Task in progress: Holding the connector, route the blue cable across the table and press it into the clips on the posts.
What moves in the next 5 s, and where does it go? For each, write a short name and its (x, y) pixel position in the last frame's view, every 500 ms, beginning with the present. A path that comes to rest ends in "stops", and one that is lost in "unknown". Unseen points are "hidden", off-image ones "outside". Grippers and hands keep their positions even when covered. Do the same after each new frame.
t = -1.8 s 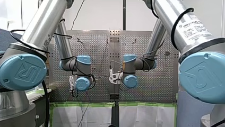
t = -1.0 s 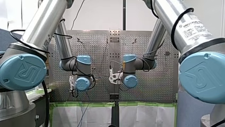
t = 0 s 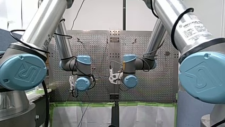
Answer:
blue cable with connector: (85, 102) (85, 102) (85, 103) (85, 103) (84, 104) (83, 102) (80, 97) (78, 93) (76, 90) (73, 88) (72, 85)
robot's left gripper: (92, 77) (92, 77) (92, 79) (92, 79) (92, 79) (86, 79) (84, 70) (80, 61) (77, 50) (74, 47) (71, 45)
robot's right gripper: (120, 76) (120, 76) (120, 76) (120, 77) (122, 88) (119, 81) (112, 64) (107, 55) (104, 50) (99, 50) (97, 42)

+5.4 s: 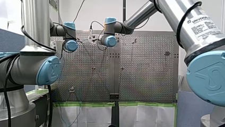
robot's left gripper: (67, 43) (68, 41) (70, 41) (73, 40) (71, 41) (71, 40) (72, 40) (73, 46) (72, 47) (69, 48) (66, 46)
robot's right gripper: (95, 40) (94, 36) (95, 33) (96, 34) (97, 34) (98, 35) (100, 34) (102, 35) (105, 36) (103, 34) (99, 32)

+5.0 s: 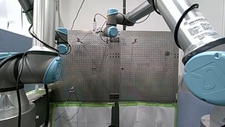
blue cable with connector: (69, 81) (69, 82) (72, 82) (74, 82) (74, 81) (75, 82) (75, 82) (75, 83) (75, 83) (75, 83) (72, 85)
robot's left gripper: (66, 46) (67, 46) (71, 44) (74, 43) (78, 38) (82, 37) (86, 40) (87, 41) (85, 41) (84, 42) (83, 48)
robot's right gripper: (99, 32) (99, 36) (100, 38) (100, 39) (100, 41) (100, 41) (100, 41) (100, 42) (100, 42) (100, 43) (100, 50)

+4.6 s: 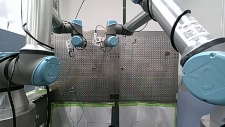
blue cable with connector: (75, 84) (72, 86) (71, 85) (72, 85) (72, 83) (72, 82) (72, 80) (73, 78) (73, 77) stops
robot's left gripper: (84, 43) (83, 50) (82, 62) (84, 68) (85, 68) (85, 69) (87, 67) (88, 67) (86, 68) (86, 71) (87, 67)
robot's right gripper: (100, 44) (100, 51) (102, 58) (102, 64) (104, 69) (107, 69) (112, 69) (115, 69) stops

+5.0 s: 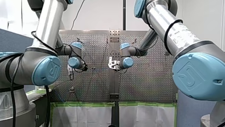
blue cable with connector: (73, 76) (74, 76) (74, 76) (74, 76) (74, 76) (75, 76) (75, 75) (75, 75) (75, 75) (76, 74) (77, 72)
robot's left gripper: (87, 67) (88, 68) (94, 65) (102, 68) (103, 67) (105, 67) (104, 69) (103, 68) (102, 69) (102, 65) (102, 57)
robot's right gripper: (115, 69) (115, 69) (115, 68) (116, 66) (118, 64) (118, 64) (118, 64) (118, 64) (118, 64) (118, 61) (118, 51)

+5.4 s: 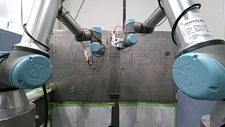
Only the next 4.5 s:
blue cable with connector: (79, 69) (79, 68) (80, 67) (81, 66) (82, 65) (84, 62) (85, 62) stops
robot's left gripper: (102, 51) (101, 50) (101, 43) (102, 42) (102, 42) (100, 42) (100, 45) (101, 44) (102, 38) (110, 35)
robot's right gripper: (118, 47) (118, 46) (119, 38) (120, 38) (124, 38) (127, 39) (127, 39) (127, 39) (128, 38) (129, 39)

